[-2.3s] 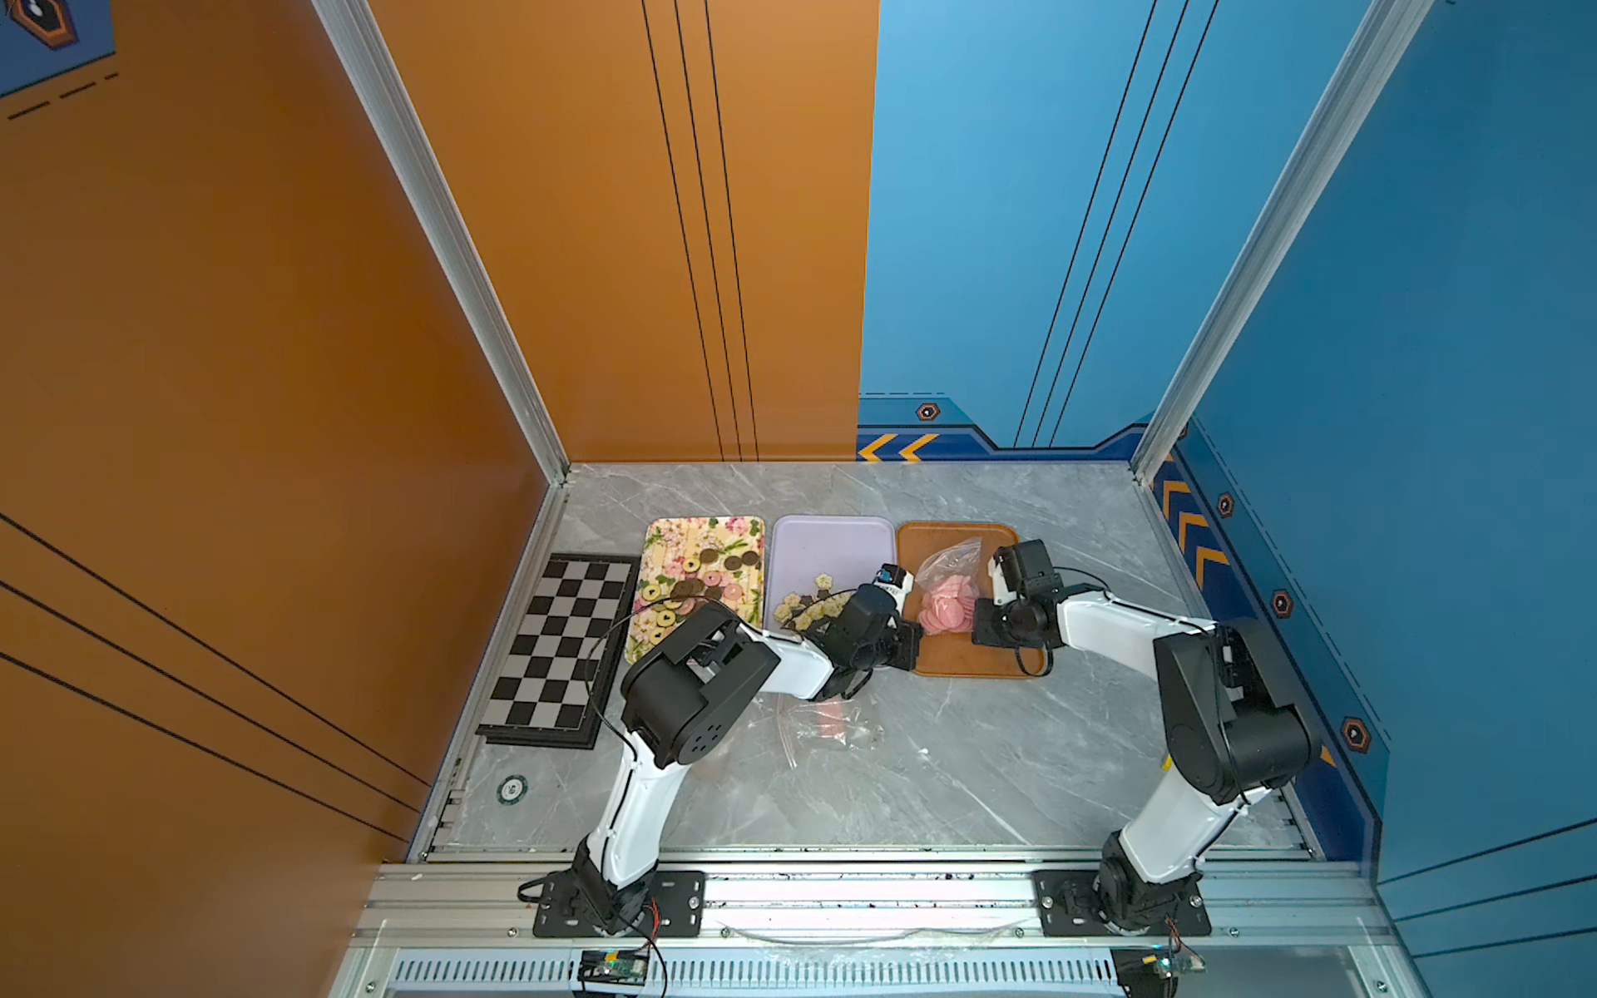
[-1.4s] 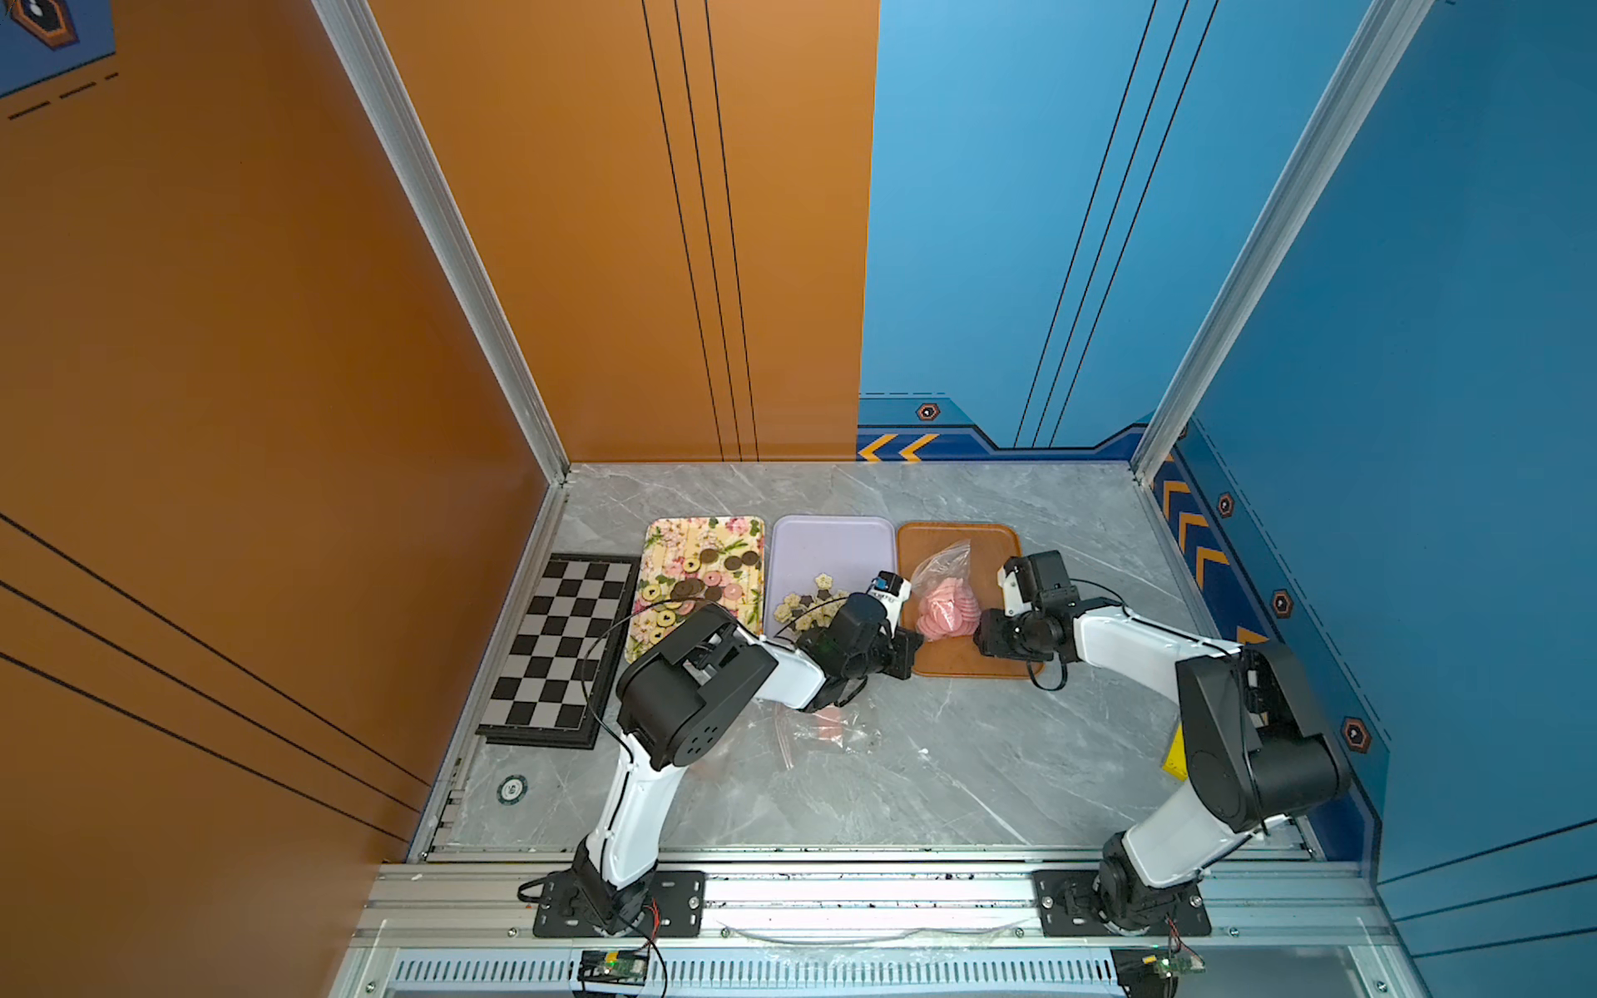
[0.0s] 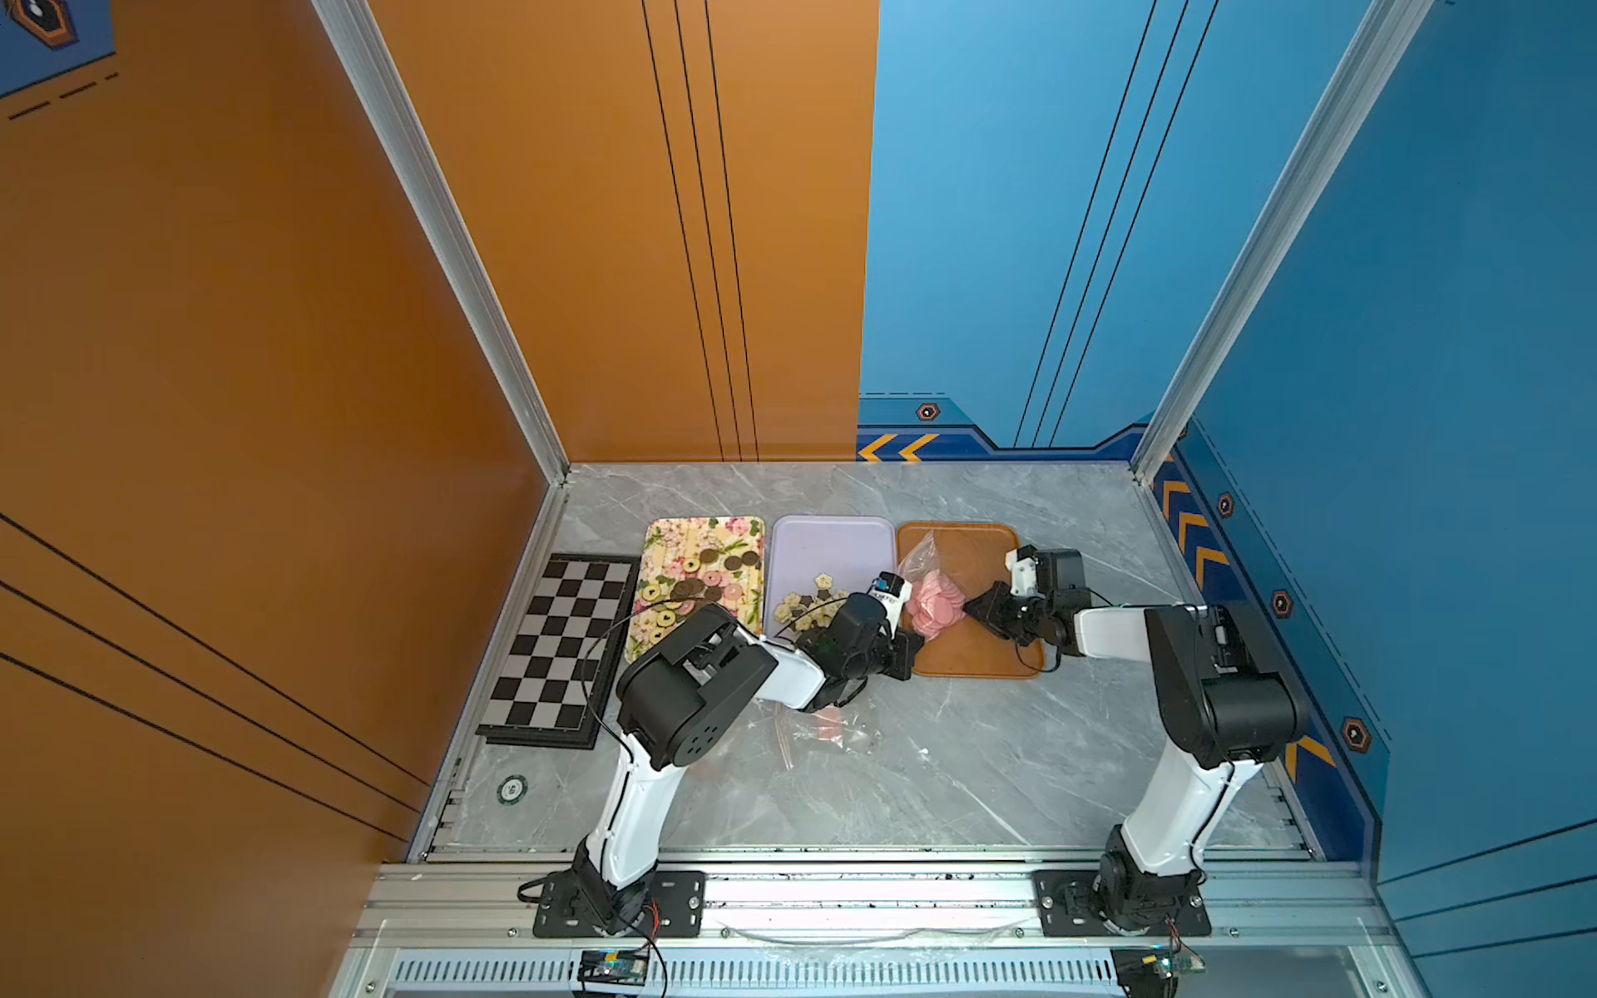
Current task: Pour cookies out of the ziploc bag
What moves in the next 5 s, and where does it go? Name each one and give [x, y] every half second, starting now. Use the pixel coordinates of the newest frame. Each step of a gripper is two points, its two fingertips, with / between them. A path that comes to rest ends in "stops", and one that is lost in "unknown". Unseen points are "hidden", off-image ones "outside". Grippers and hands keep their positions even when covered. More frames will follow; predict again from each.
clear ziploc bag: [928, 589] [940, 593] [951, 596] stops
pink round cookies: [933, 604] [942, 605] [951, 606] stops
robot's left gripper: [923, 641]/[923, 641] [923, 641]/[924, 641] [927, 645]/[928, 646] [954, 629]/[954, 629] [939, 646]/[939, 646] [934, 651]/[934, 651] [933, 650]/[934, 650] [932, 651]/[932, 651] [944, 645]/[945, 645] [927, 640]/[928, 640] [927, 640]/[928, 640]
robot's right gripper: [965, 607]/[970, 610] [968, 608]/[969, 608] [991, 607]/[992, 607] [1006, 615]/[1020, 624] [986, 642]/[1003, 654] [991, 638]/[1001, 645] [991, 631]/[996, 634] [997, 632]/[997, 632] [992, 622]/[1014, 635] [987, 627]/[1003, 636] [979, 622]/[986, 627]

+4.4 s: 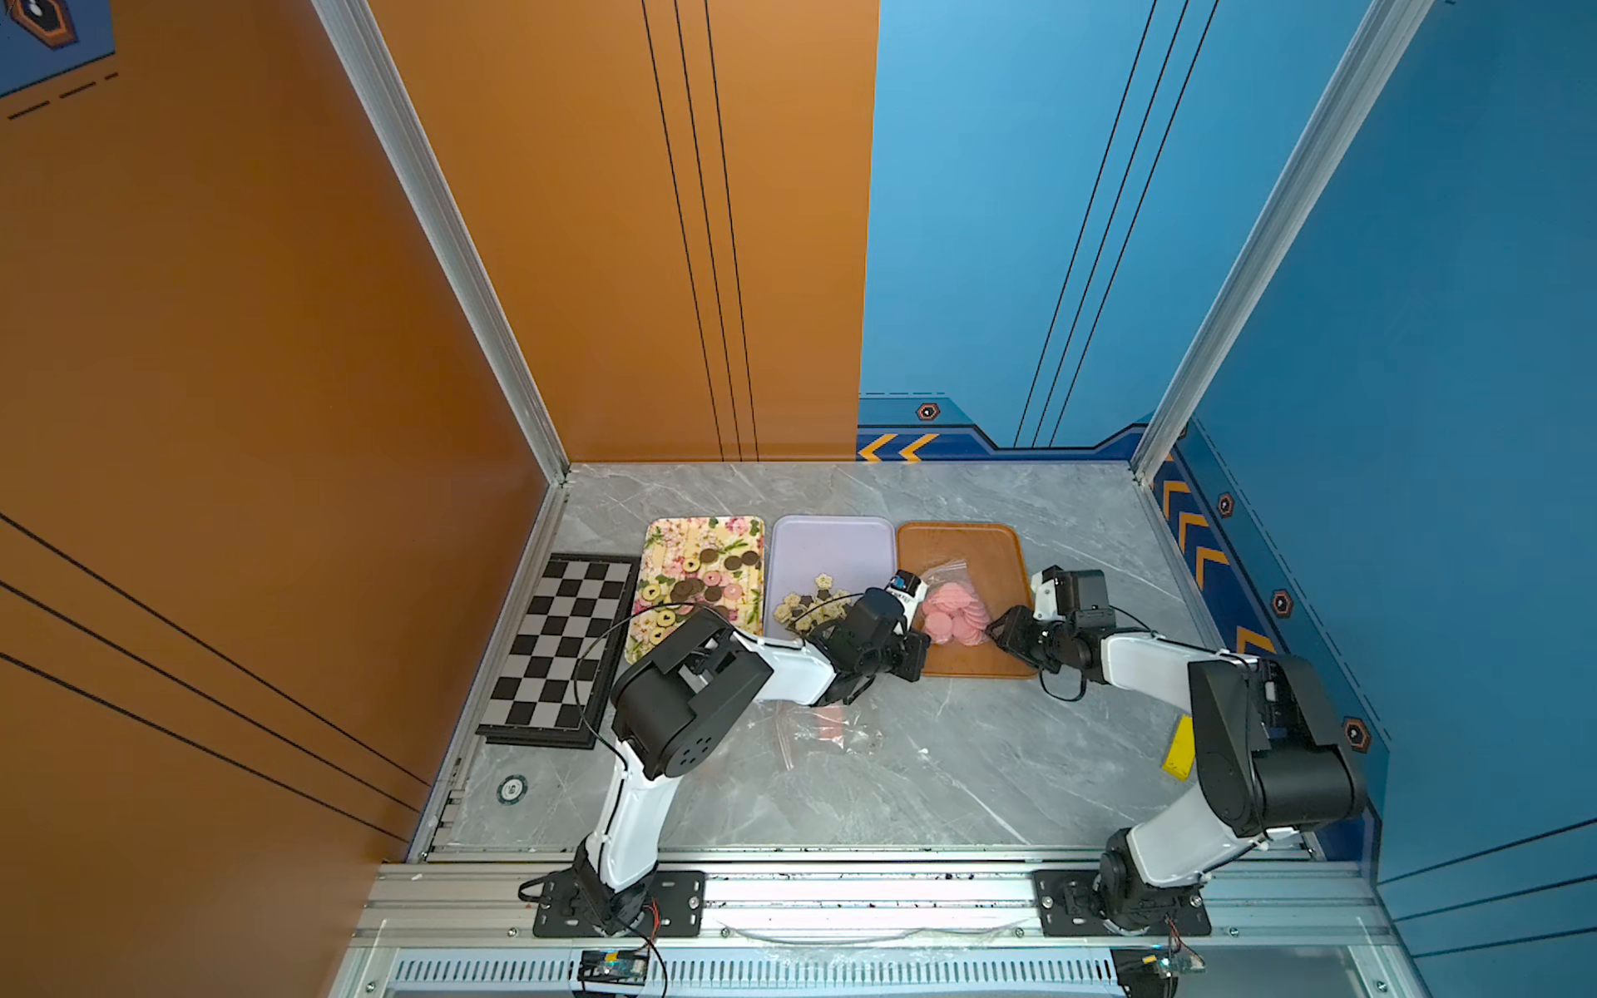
clear ziploc bag: [953, 604] [952, 605] [951, 606] [963, 604] [978, 601] [981, 586] [986, 581] [976, 579] [973, 587] [978, 590] [983, 601]
pink round cookies: [953, 614] [952, 614] [951, 614] [962, 610] [976, 606] [981, 594] [986, 591] [973, 586] [974, 595] [978, 598] [981, 609]
robot's left gripper: [929, 640]/[929, 641] [927, 640]/[928, 640] [927, 640]/[928, 640] [942, 634]/[943, 634] [961, 581]/[961, 581] [953, 571]/[953, 571] [954, 568]/[955, 568] [973, 572]/[974, 572] [962, 569]/[963, 569] [961, 574]/[961, 574] [976, 580]/[977, 580]
robot's right gripper: [988, 631]/[1005, 640] [979, 620]/[988, 626] [981, 631]/[983, 633] [997, 622]/[997, 623] [1014, 579]/[1015, 579] [1011, 559]/[1012, 559] [1007, 546]/[1008, 547] [988, 541]/[989, 542] [987, 548]/[987, 549] [993, 563]/[994, 564] [995, 559]/[996, 559]

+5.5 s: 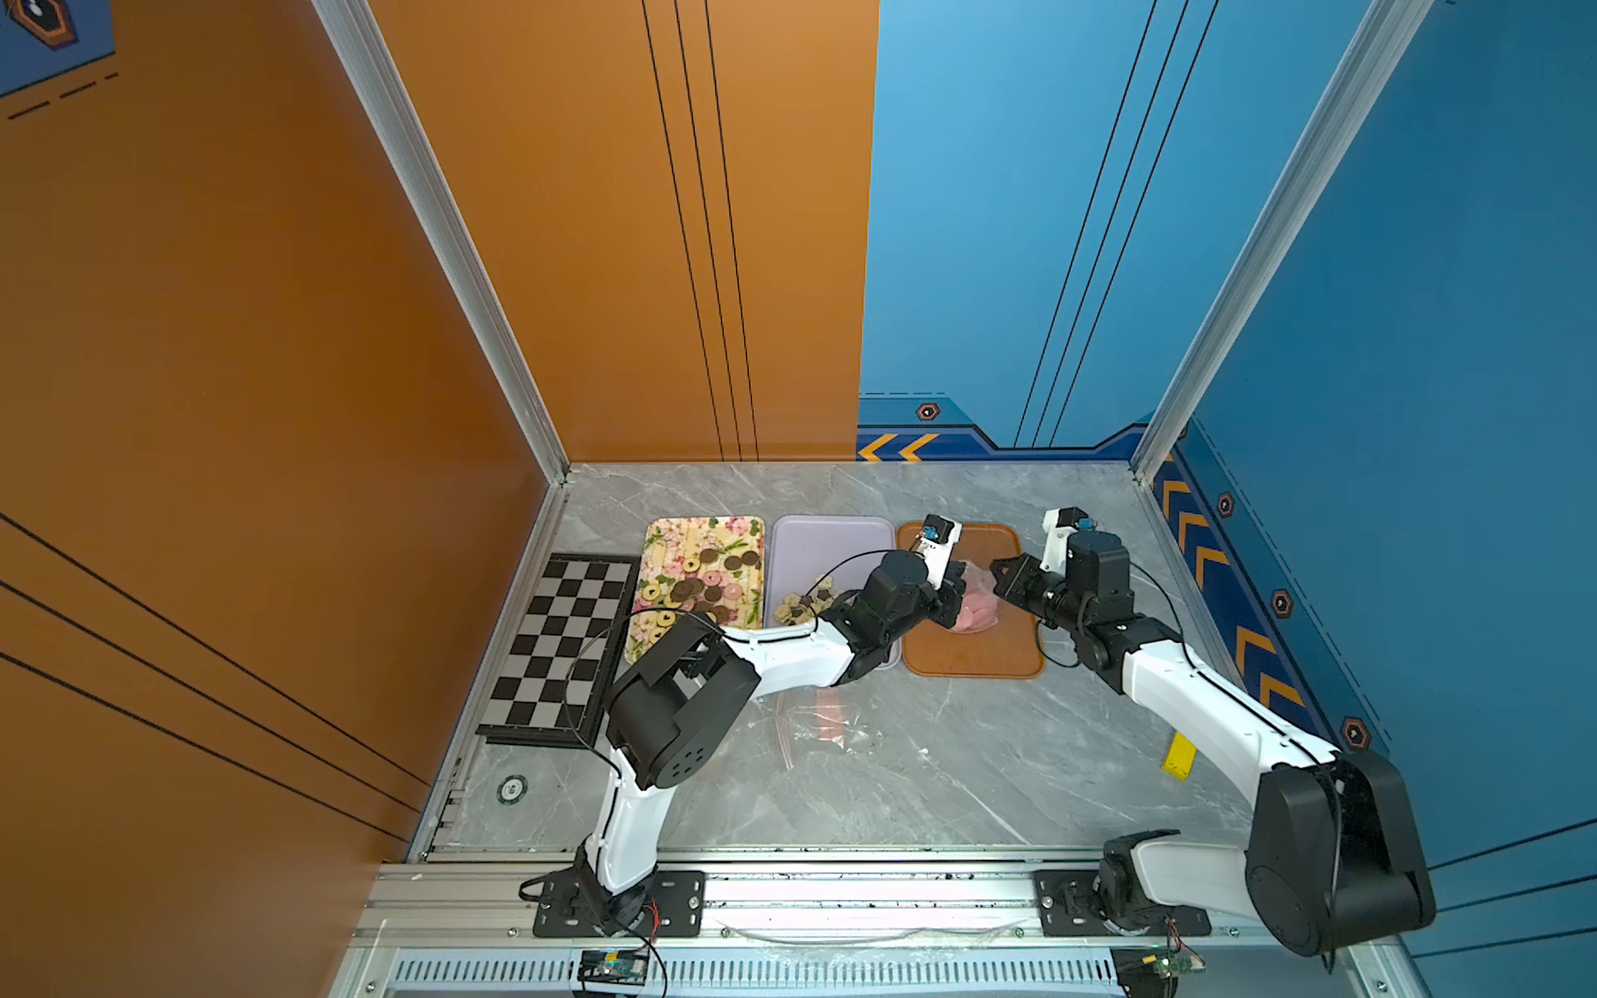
robot's left gripper: [967, 567]/[967, 567] [970, 568]/[971, 568] [972, 558]/[973, 558] [944, 562]/[962, 572] [953, 581]/[996, 621] [957, 577]/[973, 589] [975, 583]/[976, 584] [988, 552]/[989, 553] [967, 555]/[967, 555] [973, 560]/[974, 560] [985, 565]/[985, 565]
robot's right gripper: [993, 563]/[994, 564] [986, 561]/[987, 561] [988, 559]/[989, 560] [983, 562]/[984, 562] [978, 563]/[979, 563] [978, 562]/[979, 563] [995, 555]/[1017, 568] [995, 561]/[1020, 578] [991, 569]/[1016, 588] [992, 570]/[1018, 589] [1004, 564]/[1030, 584]

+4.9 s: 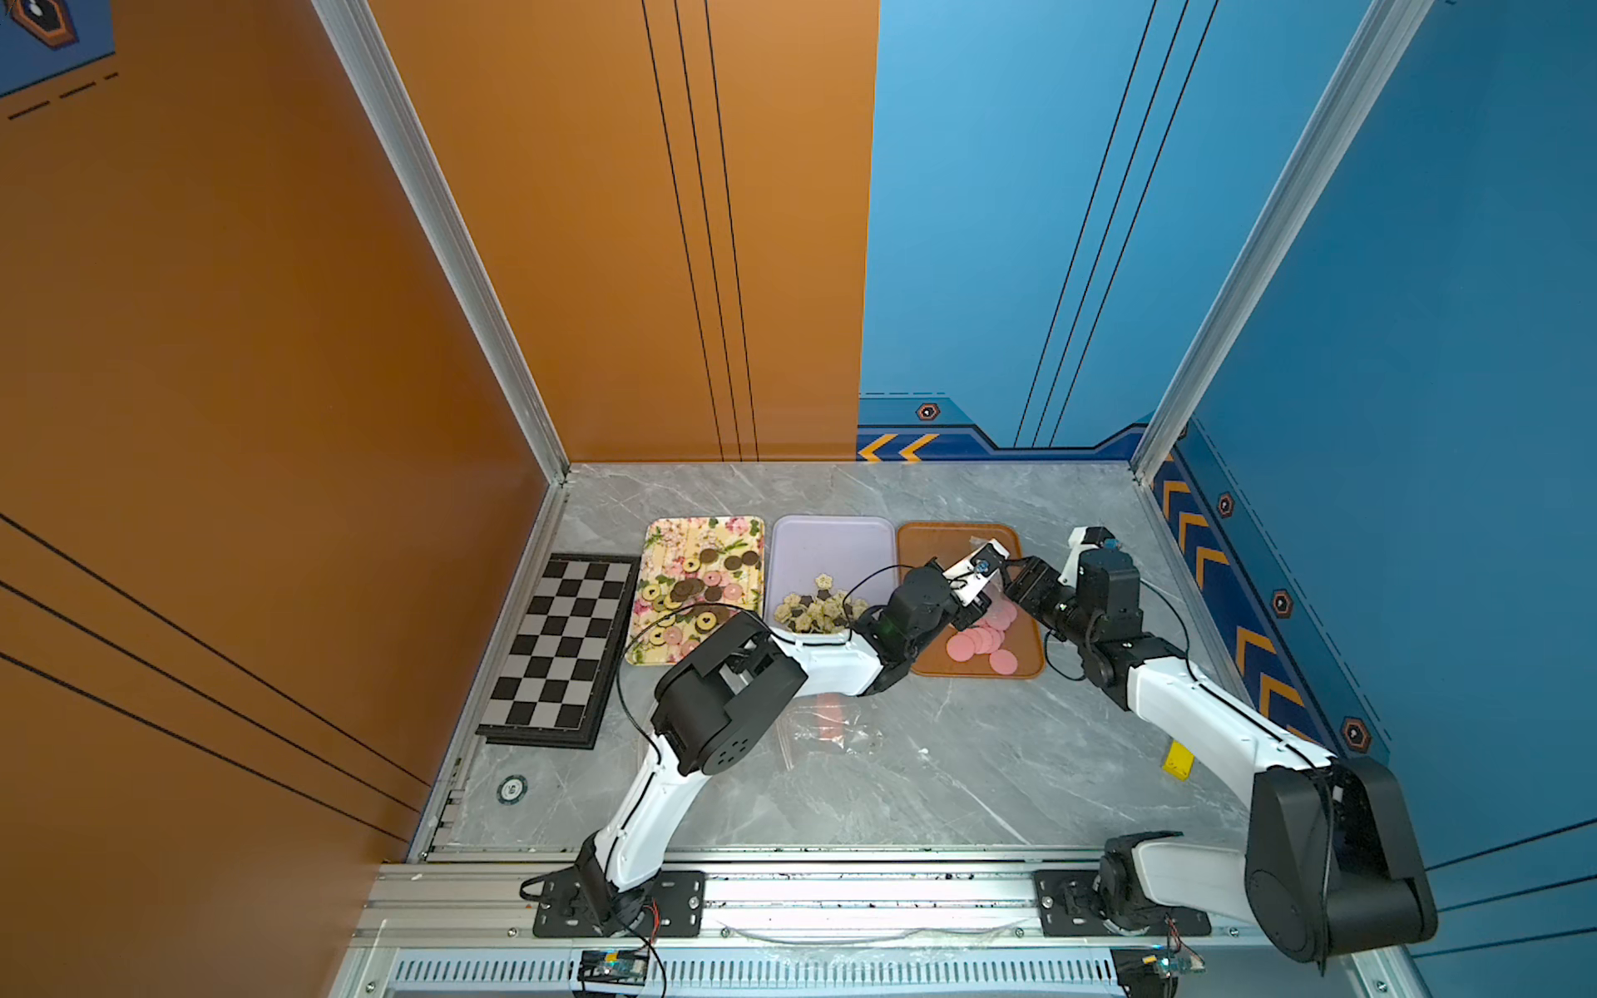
clear ziploc bag: [991, 594] [970, 590] [974, 587] [976, 592] [973, 591] [961, 584] [936, 581] [903, 636] [913, 726] [922, 746] [926, 753]
robot's left gripper: [985, 559]/[986, 560] [969, 566]/[970, 566] [945, 554]/[946, 554] [980, 569]/[980, 570] [965, 565]/[966, 565] [973, 561]/[974, 562] [932, 558]/[933, 559] [910, 607]/[910, 607] [911, 714]/[911, 715] [961, 749]/[980, 774] [818, 634]/[876, 677]
robot's right gripper: [1003, 564]/[1029, 584] [1002, 568]/[1028, 589] [995, 576]/[1020, 596] [995, 574]/[1020, 595] [991, 576]/[1016, 596] [990, 576]/[1015, 597] [983, 562]/[1015, 587] [956, 579]/[990, 593] [998, 678]/[1038, 694] [1017, 700]/[1063, 722] [1002, 681]/[1051, 706]

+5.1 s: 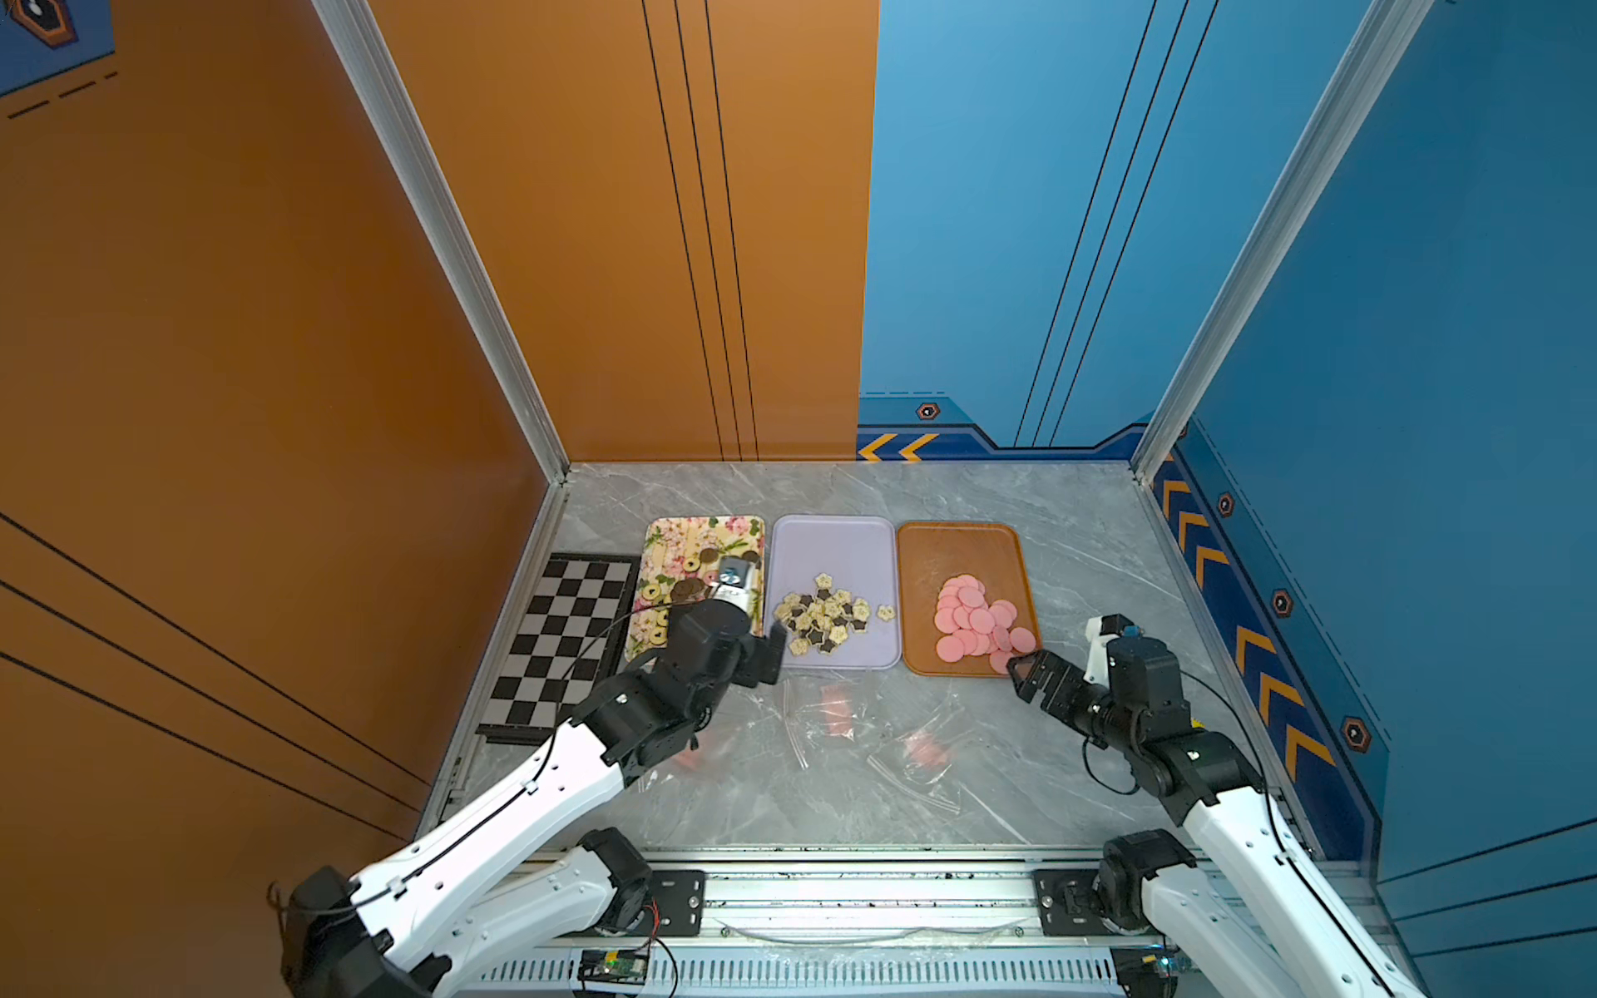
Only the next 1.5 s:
robot's left gripper: [718, 609]/[785, 629] [579, 652]/[644, 633] [621, 622]/[680, 617] [627, 608]/[686, 607]
robot's right gripper: [1009, 665]/[1059, 694] [1083, 624]/[1137, 659] [1051, 622]/[1115, 636] [1033, 596]/[1094, 602]

